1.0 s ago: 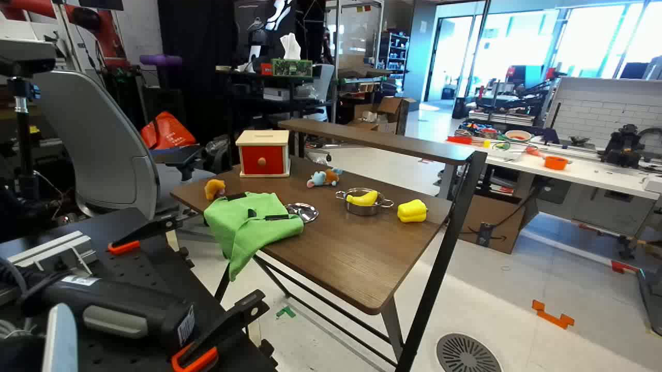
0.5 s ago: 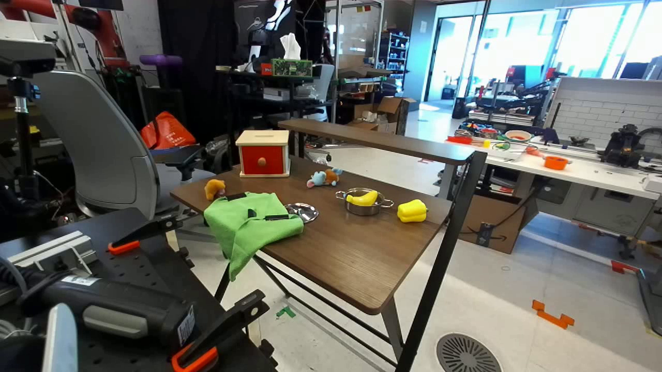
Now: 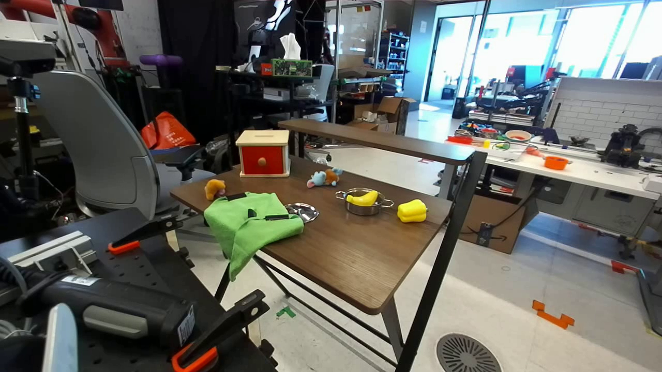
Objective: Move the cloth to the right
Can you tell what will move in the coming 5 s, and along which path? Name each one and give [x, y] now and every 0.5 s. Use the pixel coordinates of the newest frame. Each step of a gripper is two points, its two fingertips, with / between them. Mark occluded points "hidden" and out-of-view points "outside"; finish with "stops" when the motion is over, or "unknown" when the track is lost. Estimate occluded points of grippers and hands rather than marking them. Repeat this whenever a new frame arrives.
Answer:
green cloth: [249, 228] [249, 228] [249, 228] [249, 228] [251, 229] [258, 231] [264, 233] [279, 240] [301, 251] [316, 254] [324, 252]
silver pot lid: [301, 212] [301, 212] [301, 212] [301, 212] [302, 212] [307, 214] [312, 216] [329, 225] [354, 238] [372, 243] [383, 246]
black robot gripper: outside [228, 37]/[183, 40] [235, 90]/[194, 87] [243, 147]/[206, 137] [254, 193]/[221, 178] [270, 211]/[241, 196] [287, 229]/[261, 214] [306, 246]/[282, 228] [327, 261]/[303, 241] [343, 268]/[318, 243] [358, 268]/[331, 243]

